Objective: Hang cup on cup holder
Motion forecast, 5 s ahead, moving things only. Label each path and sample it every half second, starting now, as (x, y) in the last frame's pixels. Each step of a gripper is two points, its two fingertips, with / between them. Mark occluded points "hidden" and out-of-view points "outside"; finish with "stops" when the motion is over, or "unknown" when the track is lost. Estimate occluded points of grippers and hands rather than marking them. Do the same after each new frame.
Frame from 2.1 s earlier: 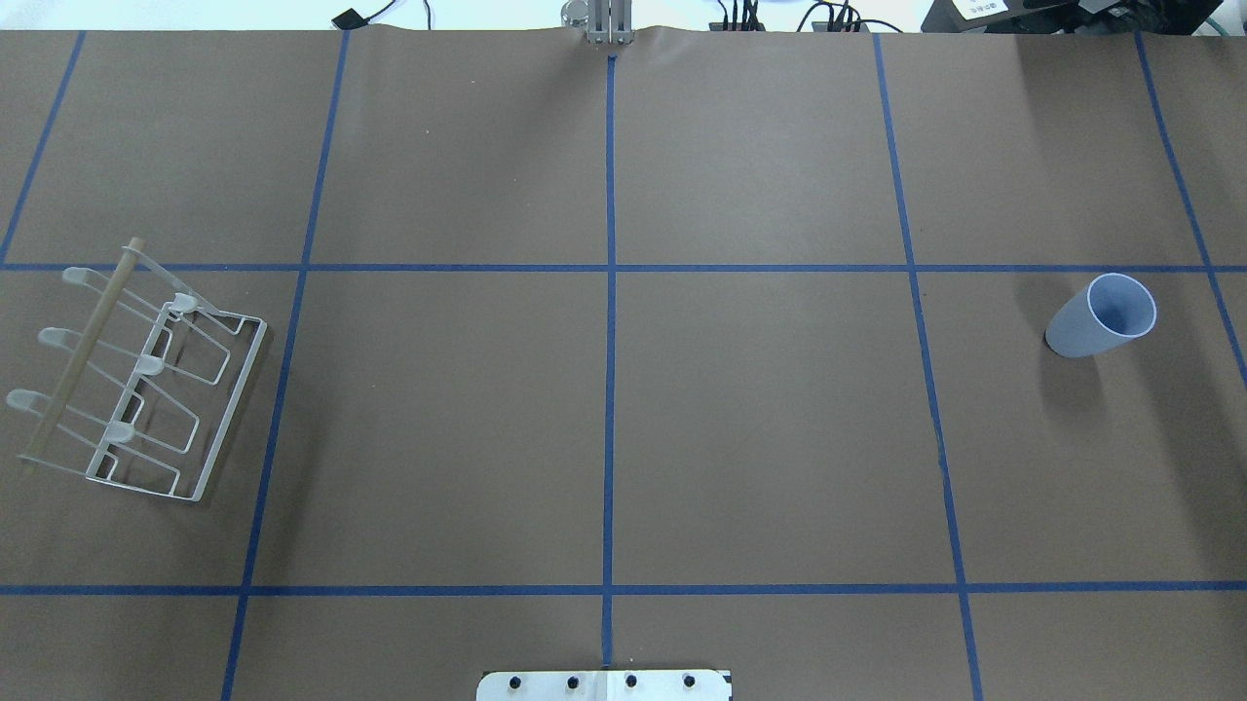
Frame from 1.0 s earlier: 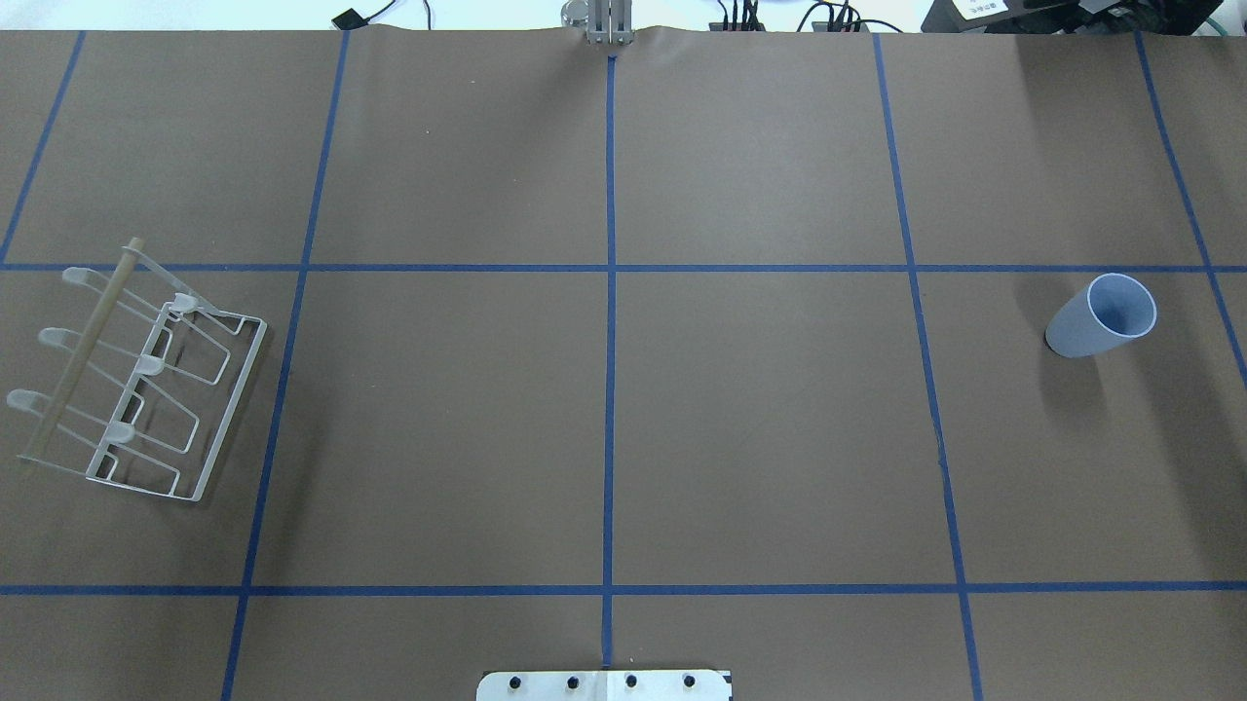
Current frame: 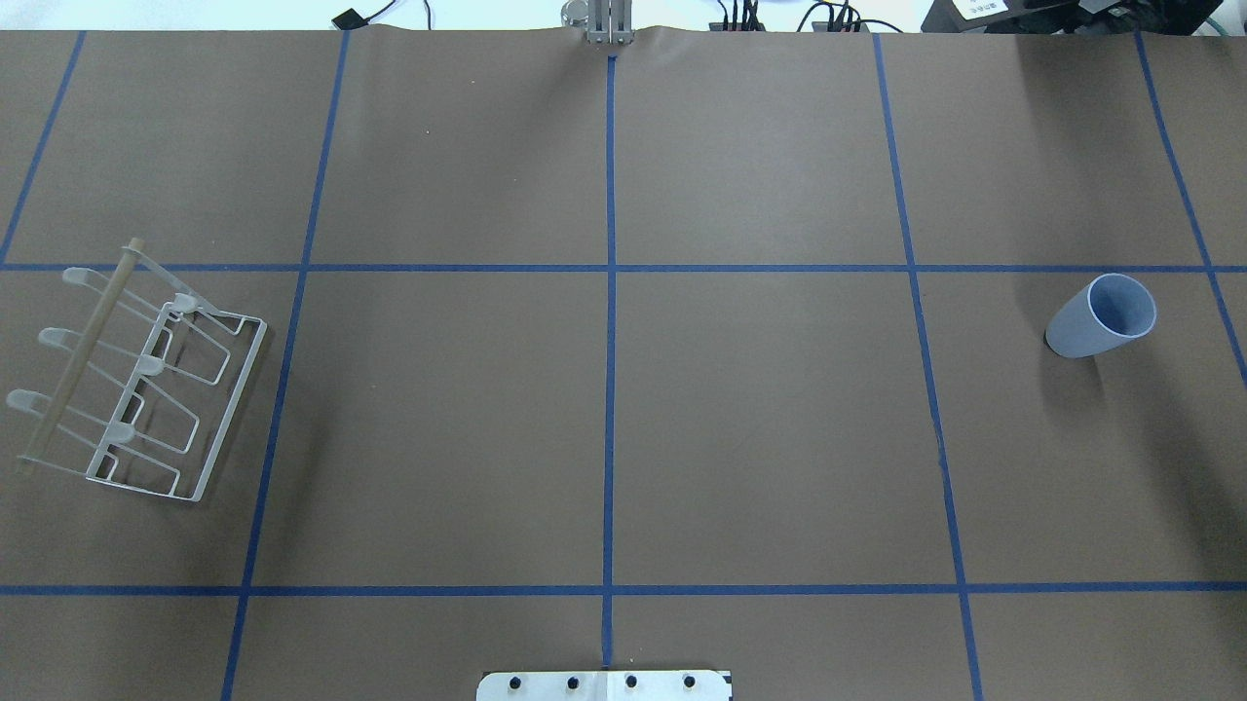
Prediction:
light blue cup: (1101, 315) (1101, 315) (1101, 315) (1101, 315) (1101, 315) (1101, 315) (1090, 310) (1059, 282) (998, 219) (943, 187) (909, 177)
robot's left gripper: outside outside outside outside outside outside outside outside outside (22, 143)/(79, 119) (203, 105)/(238, 51)
robot's right gripper: outside (1240, 268)/outside (1184, 275)/(1244, 254) (1142, 279)/(1203, 264) (1130, 291)/(1190, 278) (1120, 306)/(1171, 294) (1134, 302)/(1137, 301) (1102, 274)/(1105, 273) (1039, 212)/(1042, 212) (992, 192)/(994, 193) (965, 188)/(966, 189)

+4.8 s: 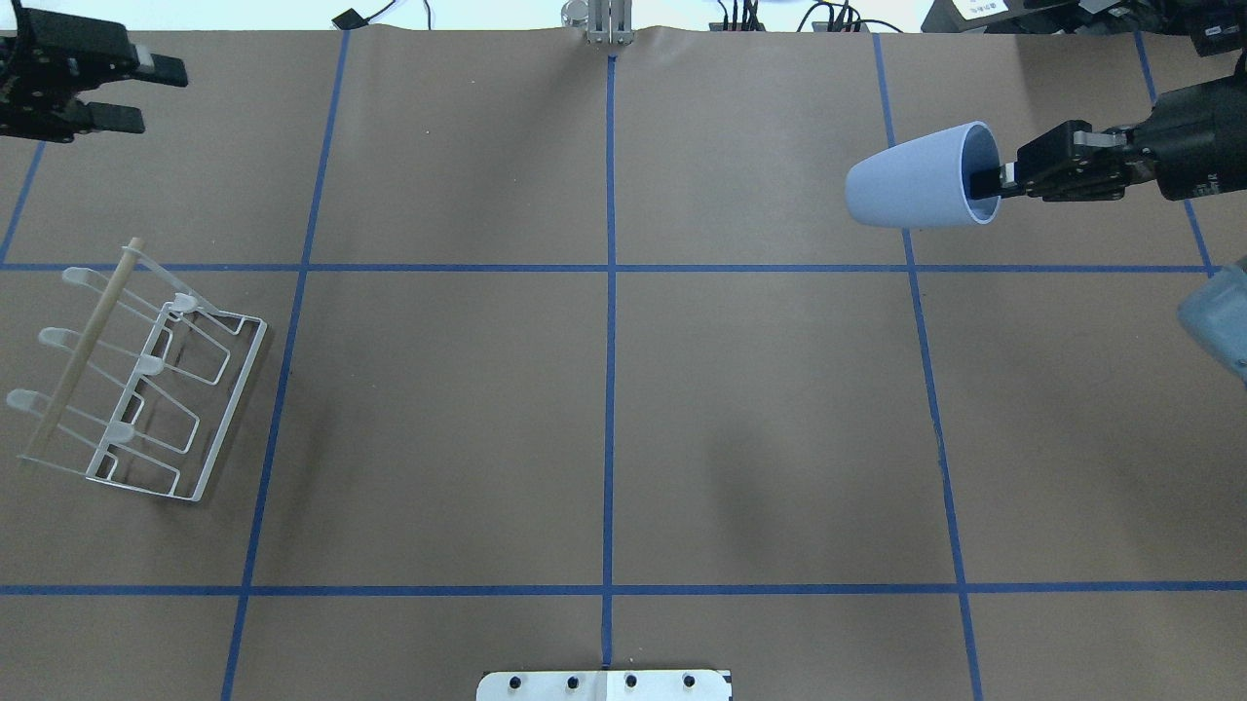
light blue cup: (926, 177) (868, 182) (793, 211) (747, 230) (732, 248) (718, 264) (706, 277) (700, 288) stops
robot's left gripper: (145, 121)/(185, 78) (342, 116)/(371, 39) (499, 196)/(518, 97) (570, 240)/(591, 130) (594, 268)/(617, 157) (605, 291)/(630, 180) (615, 306)/(639, 191) (619, 314)/(645, 200) (623, 323)/(648, 210) (642, 324)/(660, 231) (640, 324)/(656, 229)
robot's right gripper: (976, 189)/(977, 190) (914, 197)/(915, 199) (836, 233)/(835, 235) (775, 254)/(774, 256) (756, 272)/(755, 274) (752, 286)/(751, 288) (740, 300)/(738, 302) (735, 310)/(734, 311) (732, 314)/(731, 316) (731, 307)/(729, 310) (766, 287)/(736, 321)

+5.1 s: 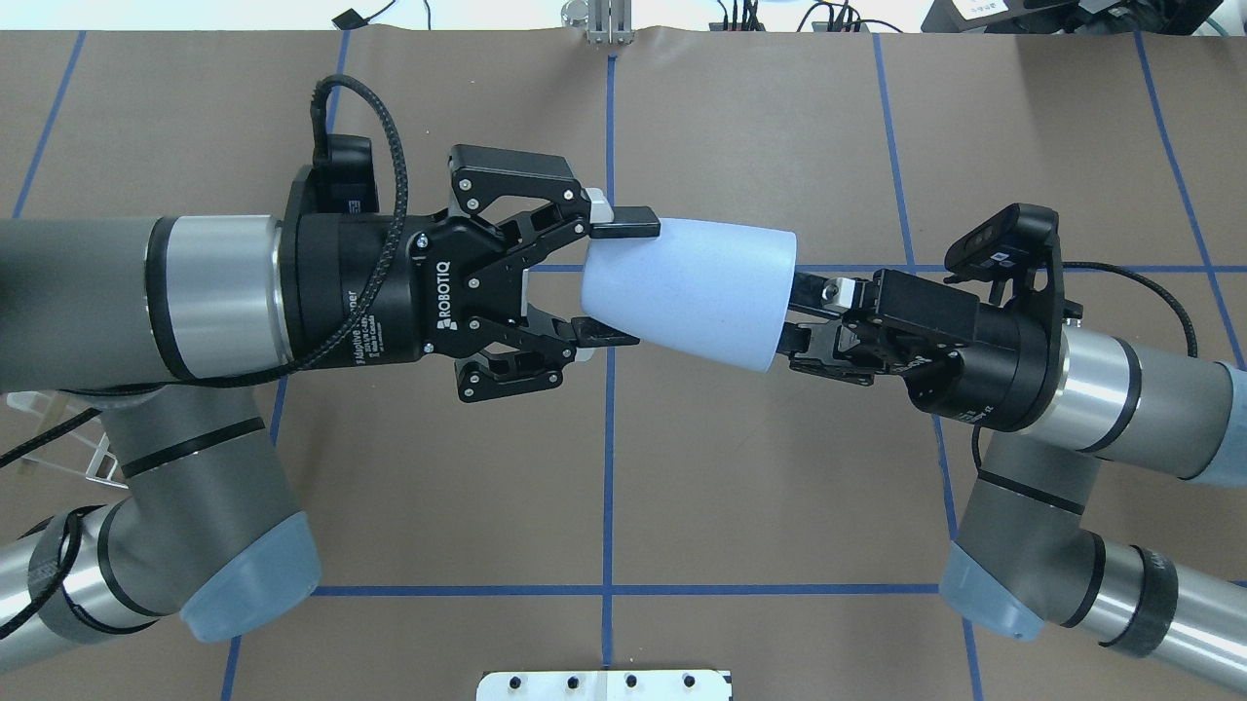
light blue cup: (692, 292) (653, 220) (590, 180) (525, 144) (456, 114) (363, 126) (259, 148) (201, 180) (170, 214) (155, 242) (162, 258)
robot's left gripper: (637, 323)/(653, 227) (603, 257)/(616, 162) (550, 185)/(563, 105) (481, 151)/(510, 95) (402, 119)/(447, 73) (308, 129)/(359, 91) (187, 125)/(255, 107) (109, 166)/(189, 162) (92, 190)/(172, 191) (100, 210)/(178, 212) (113, 227)/(189, 228)
robot's right gripper: (773, 286)/(741, 323) (822, 263)/(790, 301) (917, 167)/(920, 185) (1042, 122)/(1082, 124) (1204, 136)/outside outside outside outside outside outside outside

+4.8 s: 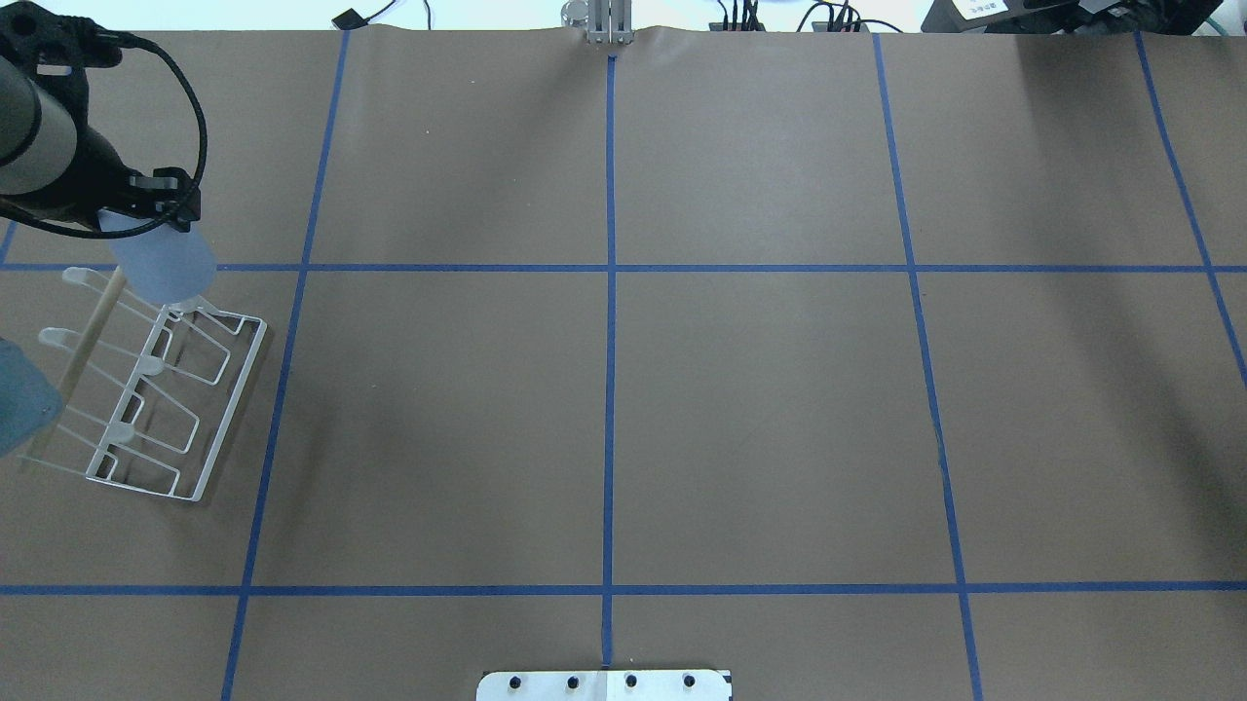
light blue cup: (160, 255) (165, 265) (170, 276) (207, 323) (215, 327) stops
robot's left gripper: (109, 222)/(185, 223) (117, 233)/(192, 234) (125, 245)/(199, 246) (116, 258)/(204, 260) (100, 265)/(192, 272) (27, 218)/(122, 228) outside outside outside stops

